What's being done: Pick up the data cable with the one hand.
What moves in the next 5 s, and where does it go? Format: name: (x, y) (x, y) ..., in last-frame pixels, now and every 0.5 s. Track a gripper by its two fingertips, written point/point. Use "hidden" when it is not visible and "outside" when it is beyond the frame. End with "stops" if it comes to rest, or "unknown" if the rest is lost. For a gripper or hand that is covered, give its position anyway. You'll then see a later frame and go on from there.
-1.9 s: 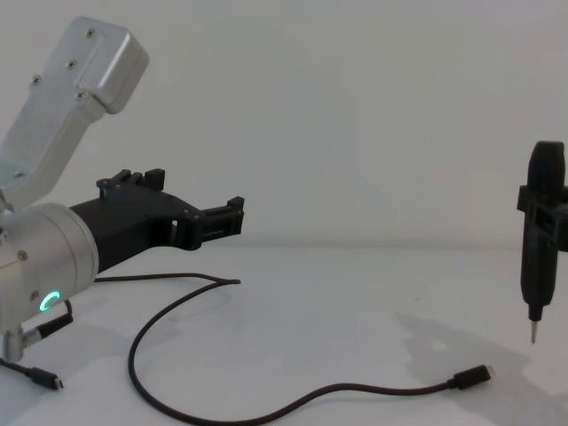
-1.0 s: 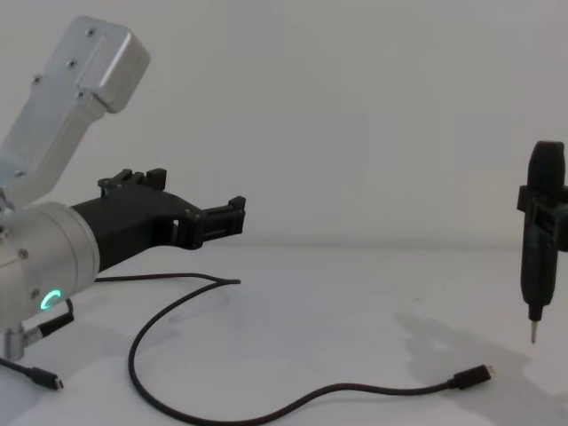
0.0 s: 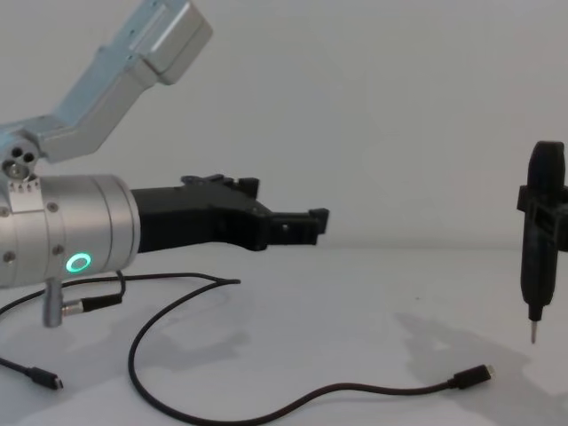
left gripper: (324, 221)/(253, 188) (355, 277)/(294, 234) (378, 330)/(328, 277) (373, 371)/(328, 314) (370, 401)/(326, 343) (370, 409)/(325, 357) (367, 404)/(328, 360) (365, 401)/(330, 362) (363, 399)/(332, 364) (362, 396)/(334, 367) (359, 394)/(336, 370)

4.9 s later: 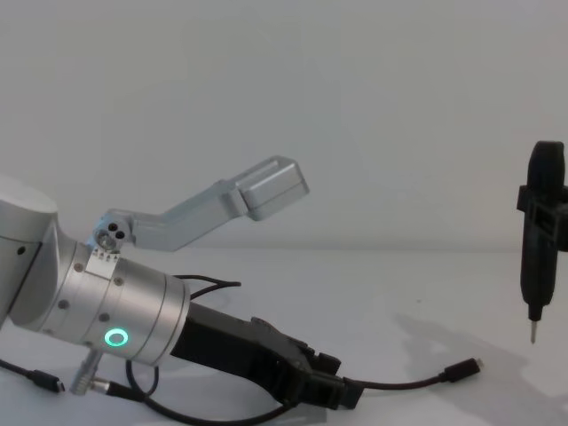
black data cable: (212, 360) (210, 359) (208, 359) (206, 358) (204, 357) (203, 355) (207, 334) (211, 317) (212, 313) stops
black voltage tester pen: (541, 231) (541, 231) (541, 231) (541, 231) (541, 231) (543, 222) (545, 177) (544, 144) (533, 145) (523, 147) (518, 148)
left gripper: (359, 394)/(335, 369) (357, 392)/(337, 372) (353, 390)/(339, 374) (350, 387)/(340, 376) (347, 386)/(342, 378) (347, 383)/(342, 376) (356, 343)/(351, 335) (365, 313)/(359, 306) (367, 306)/(361, 299) (368, 301)/(363, 293) (368, 301)/(363, 292)
right gripper: (523, 199)/(555, 195) (523, 199)/(555, 195) (523, 199)/(555, 195) (523, 199)/(555, 195) (523, 199)/(555, 195) (524, 190)/(557, 187) (530, 143)/(562, 144) (532, 106)/(564, 109) (521, 109)/(552, 112) (510, 111)/(542, 114) (506, 112)/(537, 115)

